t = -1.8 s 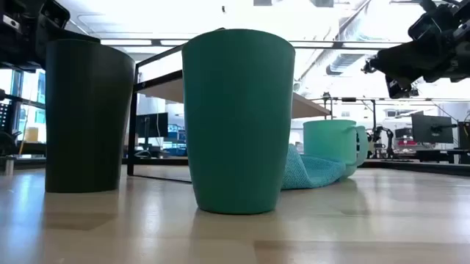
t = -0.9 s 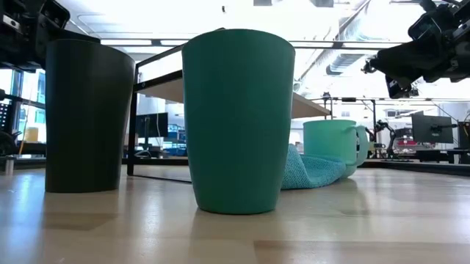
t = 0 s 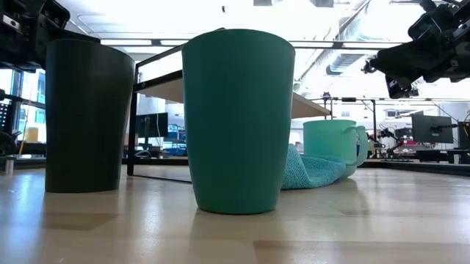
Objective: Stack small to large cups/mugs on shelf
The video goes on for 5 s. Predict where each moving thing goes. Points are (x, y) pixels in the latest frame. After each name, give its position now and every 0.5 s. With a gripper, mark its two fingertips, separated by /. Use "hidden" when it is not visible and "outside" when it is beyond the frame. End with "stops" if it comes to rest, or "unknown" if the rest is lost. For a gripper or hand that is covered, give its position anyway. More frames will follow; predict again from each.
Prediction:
robot's left gripper: (119, 49)/(106, 39) (119, 48)/(106, 38) (118, 38)/(105, 20) (116, 29)/(107, 5) (116, 30)/(108, 7) (77, 10)/outside outside (75, 48)/(65, 23) (27, 42)/(31, 12) (49, 32)/(53, 8) (80, 56)/(81, 42)
robot's right gripper: (378, 56)/(372, 63) (378, 56)/(372, 63) (378, 56)/(372, 63) (376, 41)/(372, 52) (375, 56)/(372, 67) (374, 56)/(370, 66) (370, 58)/(366, 67) stops

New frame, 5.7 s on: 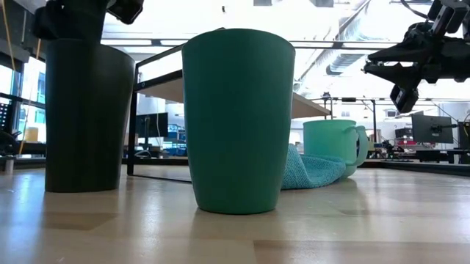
black cup: (87, 115) (87, 115) (87, 115) (89, 113) (93, 106) (85, 94) (90, 52) (125, 16) hidden hidden hidden
robot's left gripper: (94, 62)/(104, 48) (95, 73)/(104, 61) (97, 79)/(105, 69) (102, 76)/(102, 75) (103, 75)/(103, 75) (97, 69)/(97, 68) (100, 17)/(100, 17) outside outside outside outside

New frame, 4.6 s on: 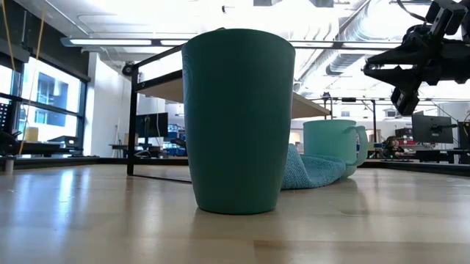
black cup: hidden hidden (214, 1) (215, 6) (210, 12) (212, 14) (212, 17) (208, 22) (206, 23) (202, 27) (201, 27)
robot's left gripper: outside outside outside outside outside outside (197, 2)/(197, 2) (195, 8)/(195, 8) (194, 10)/(194, 10) (193, 18)/(193, 18) (190, 18)/(190, 18)

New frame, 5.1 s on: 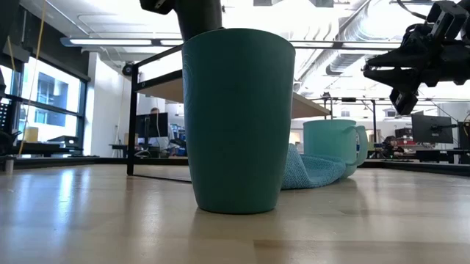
black cup: (201, 27) (201, 27) (202, 27) (207, 25) (212, 23) (213, 21) (208, 20) (204, 18) (200, 19) (197, 21) (196, 24)
robot's left gripper: (190, 18)/(190, 18) (190, 16)/(190, 16) (191, 18)/(191, 18) (199, 10)/(199, 10) (202, 9)/(202, 9) (202, 9)/(202, 9) (202, 10)/(202, 10) (194, 7)/(194, 7) (185, 9)/(185, 9) (189, 8)/(189, 8) (188, 14)/(188, 14)

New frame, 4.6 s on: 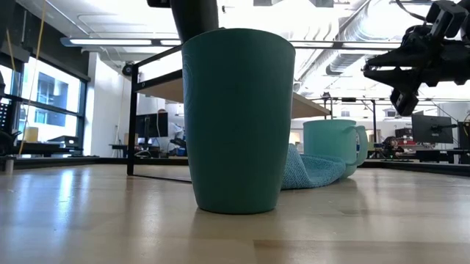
black cup: (197, 22) (195, 25) (195, 36) (199, 35) (200, 35) (204, 36) (208, 37) stops
robot's left gripper: (189, 11)/(189, 11) (189, 14)/(189, 14) (191, 14)/(192, 12) (193, 18)/(194, 17) (202, 17)/(203, 15) (205, 18)/(206, 17) (209, 17)/(210, 16) (209, 17)/(210, 15) (209, 17)/(210, 15) (209, 20)/(213, 13) (208, 17)/(215, 5)

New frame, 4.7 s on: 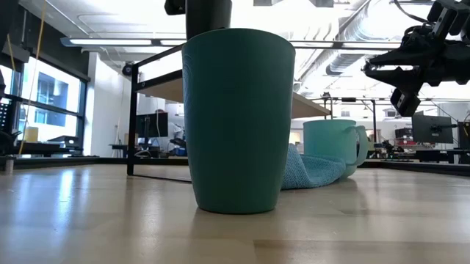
robot's left gripper: (208, 21)/(214, 12) (211, 5)/outside outside outside outside outside outside outside (167, 14)/outside (175, 43)/(208, 22) (192, 66)/(227, 45)
robot's right gripper: (370, 64)/(367, 74) (370, 64)/(367, 74) (370, 64)/(367, 74) (372, 59)/(368, 70) (375, 56)/(371, 66) (384, 37)/(378, 49) (405, 19)/(396, 33) (407, 19)/(398, 32) (412, 20)/(402, 34) stops

